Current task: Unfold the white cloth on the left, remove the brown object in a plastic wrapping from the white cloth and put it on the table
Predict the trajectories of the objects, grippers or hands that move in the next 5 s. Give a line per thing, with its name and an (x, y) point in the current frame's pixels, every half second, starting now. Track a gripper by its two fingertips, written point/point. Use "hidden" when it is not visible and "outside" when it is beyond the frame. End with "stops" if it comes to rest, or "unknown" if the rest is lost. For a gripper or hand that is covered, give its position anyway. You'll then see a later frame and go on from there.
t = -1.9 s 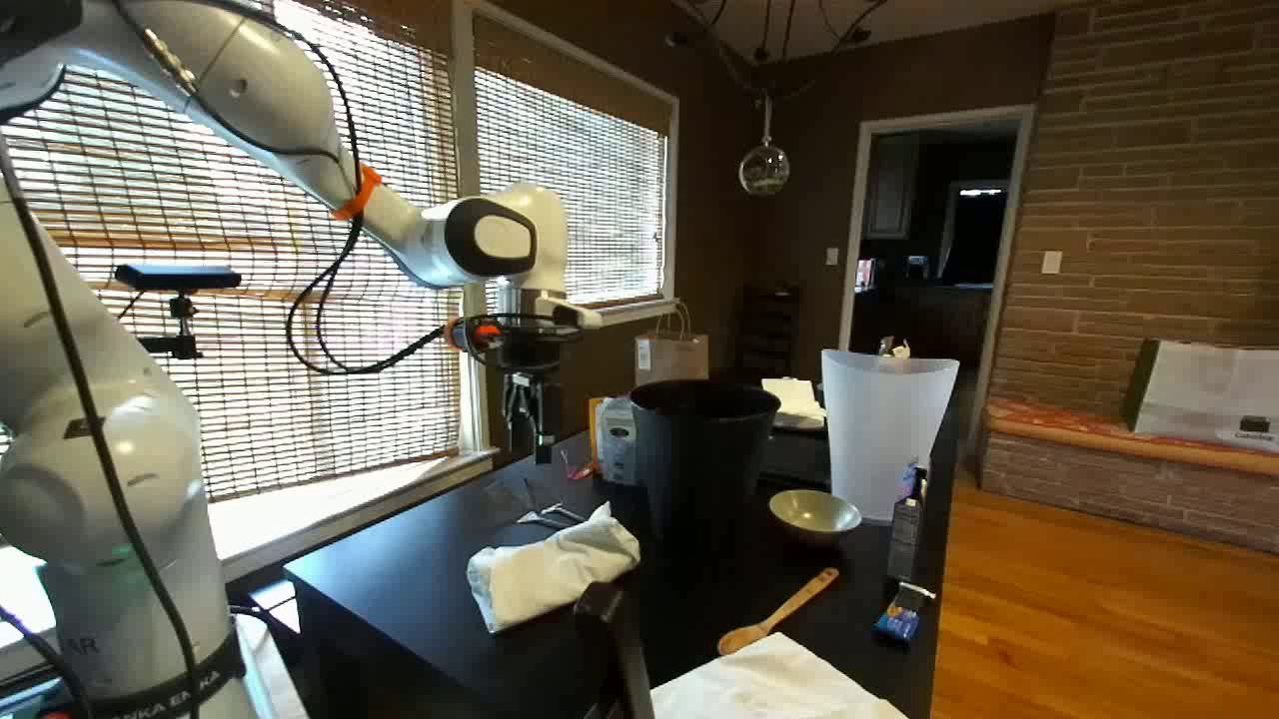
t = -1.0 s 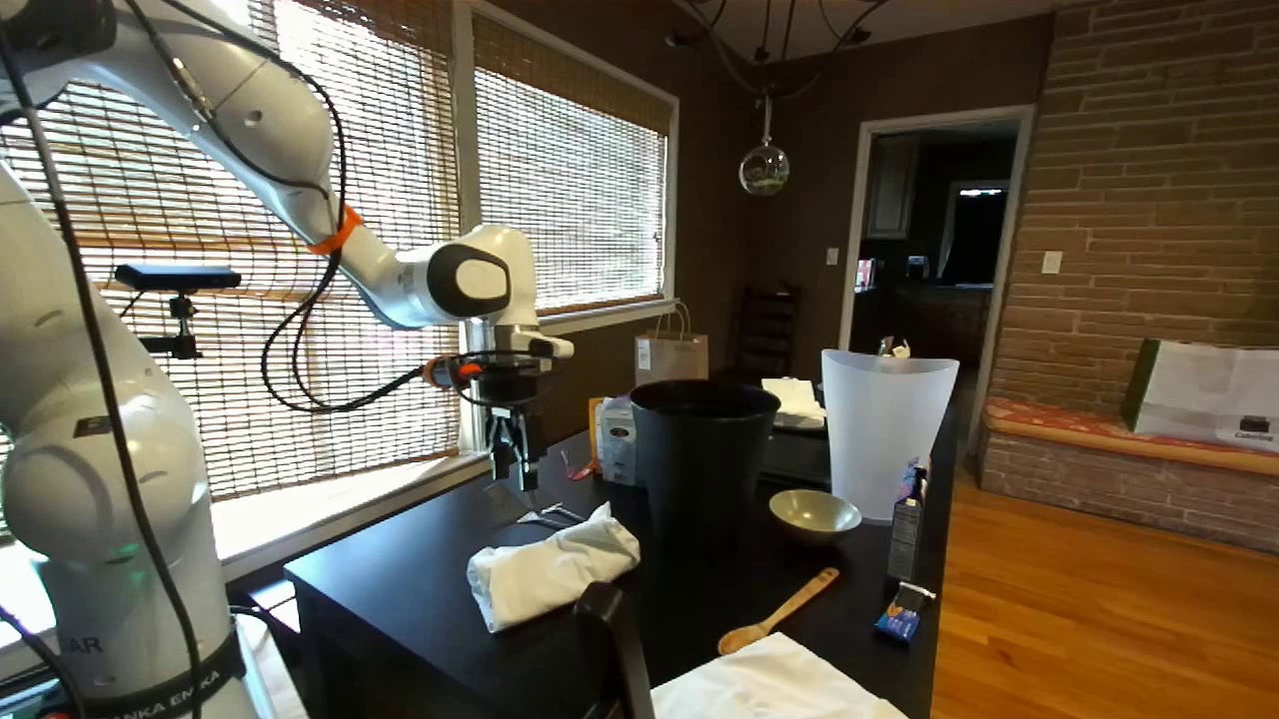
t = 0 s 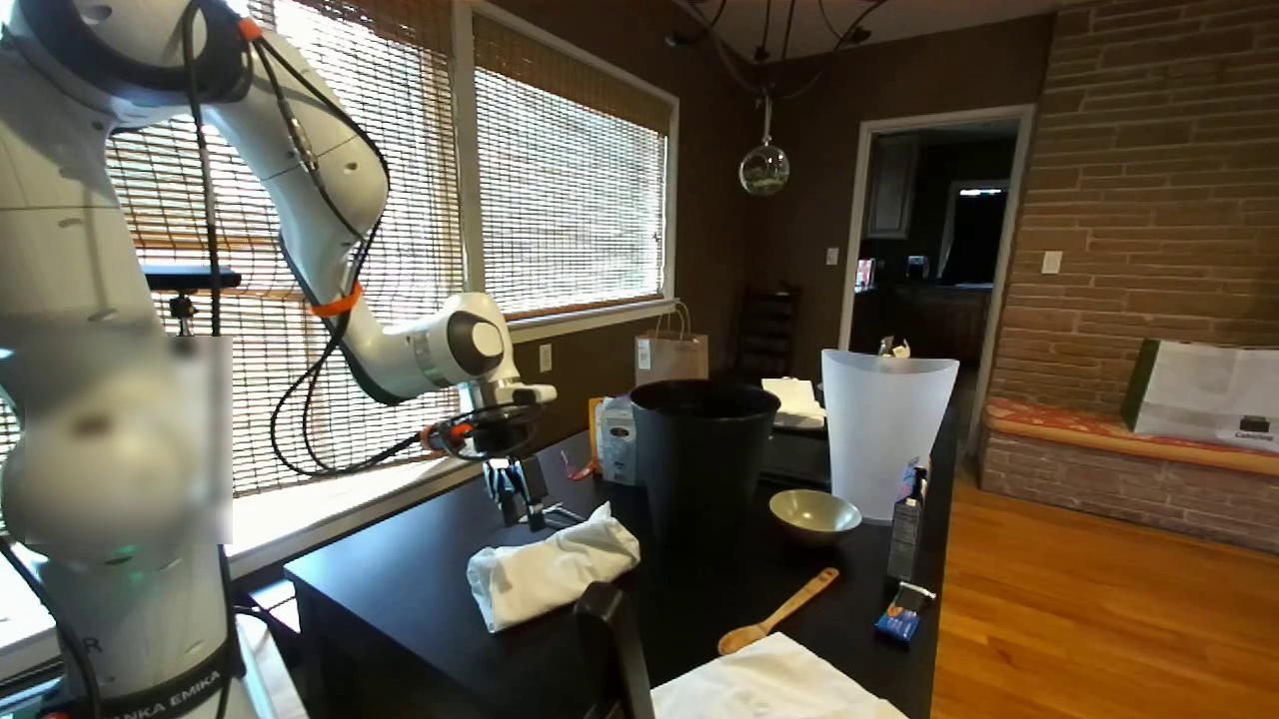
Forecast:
white cloth: (552, 571) (552, 571) (552, 571) (552, 571) (554, 572) (557, 578) (563, 589) stops
gripper: (540, 528)/(516, 524) (540, 532)/(522, 524) (554, 544)/(539, 534) (562, 556)/(553, 548) (575, 555)/(574, 554) (596, 567)/(596, 567) (608, 582)/(603, 582) (619, 568)/(611, 573) (577, 583)/(572, 568) (531, 576)/(535, 548) (511, 577)/(518, 544)

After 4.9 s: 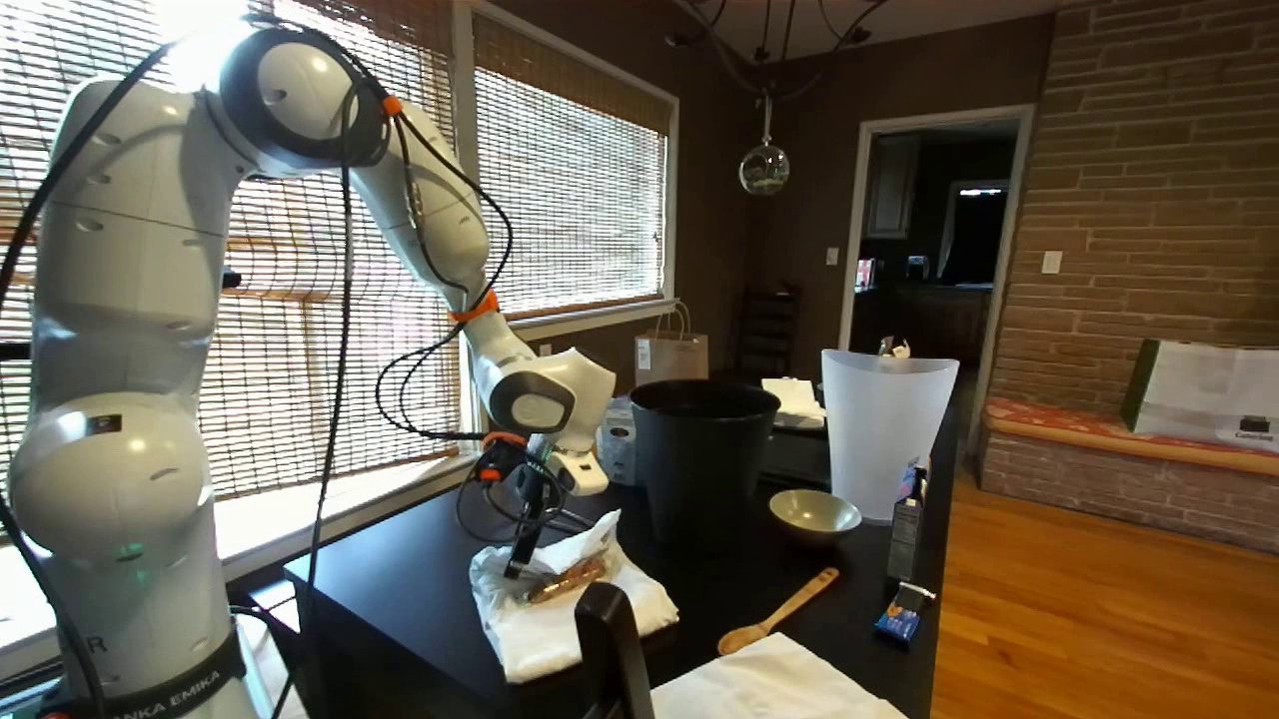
gripper: (512, 576)/(519, 543) (516, 584)/(521, 548) (523, 585)/(528, 549) (527, 579)/(531, 556) (531, 565)/(532, 562) (517, 546)/(517, 545) (506, 546)/(505, 545) (506, 535)/(501, 529) (514, 504)/(496, 482) (531, 543)/(503, 517) (551, 573)/(524, 549)

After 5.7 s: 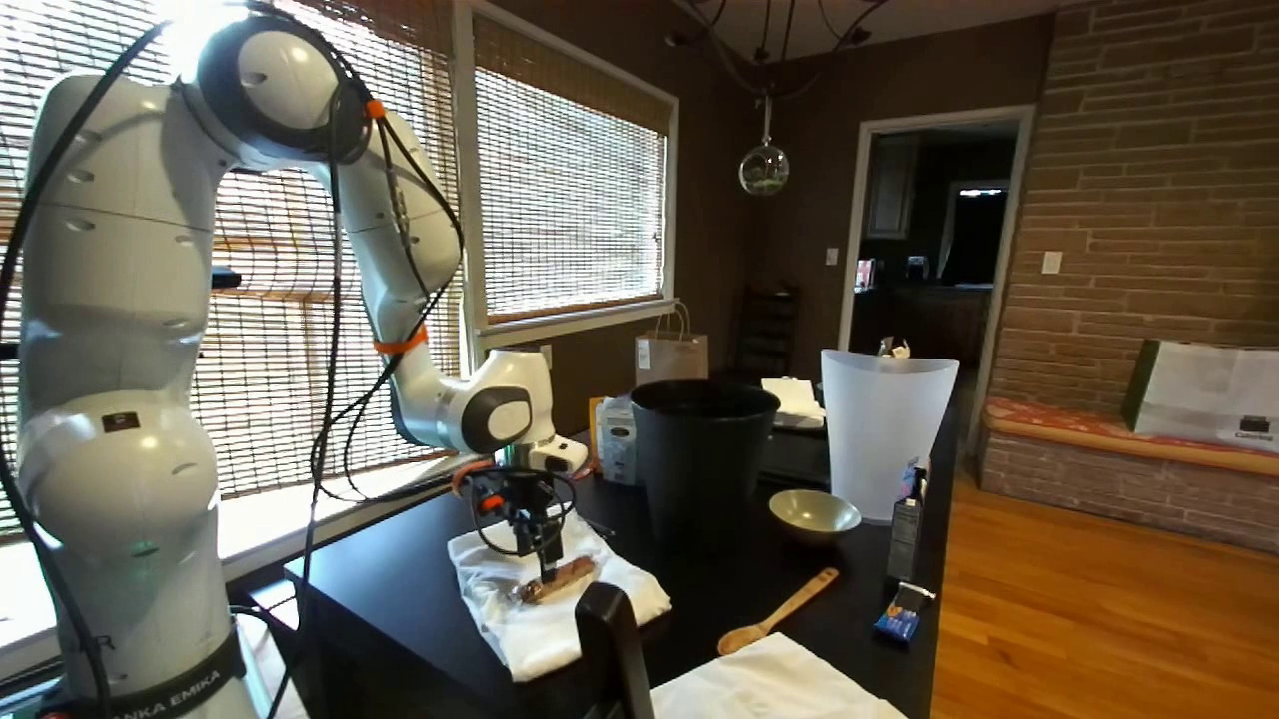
brown snack bar in plastic wrapping: (554, 579) (554, 579) (555, 579) (570, 574) (605, 564) (620, 582) (617, 621) (615, 648) (612, 662) stops
gripper: (549, 579)/(527, 554) (561, 587)/(540, 562) (564, 587)/(554, 571) (574, 580)/(569, 571) (607, 563)/(602, 555) (636, 587)/(629, 580) (627, 630)/(620, 622) (625, 648)/(618, 639) (624, 660)/(617, 650) (636, 640)/(615, 617) (628, 570)/(602, 551)

